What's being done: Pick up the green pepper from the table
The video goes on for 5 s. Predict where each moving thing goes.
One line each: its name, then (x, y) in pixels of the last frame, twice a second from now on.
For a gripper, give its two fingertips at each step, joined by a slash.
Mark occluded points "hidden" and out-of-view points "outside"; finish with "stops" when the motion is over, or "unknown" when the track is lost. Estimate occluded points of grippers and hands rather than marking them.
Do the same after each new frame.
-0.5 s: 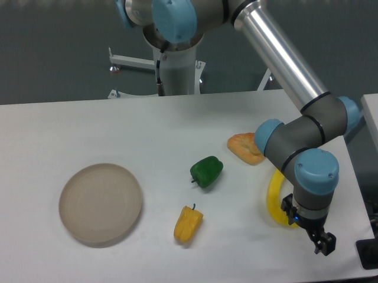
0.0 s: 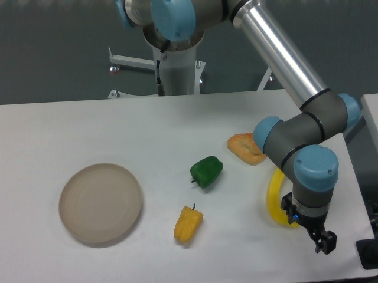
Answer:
gripper: (319, 249)/(293, 222) (310, 237)/(283, 212) (286, 194)/(257, 174) (271, 179)/(242, 162) (250, 179)/(222, 161) (232, 170)/(207, 153) (221, 173)/(198, 154) (219, 172)/(197, 153) (218, 172)/(196, 153) (216, 172)/(197, 156) (214, 171)/(205, 164)

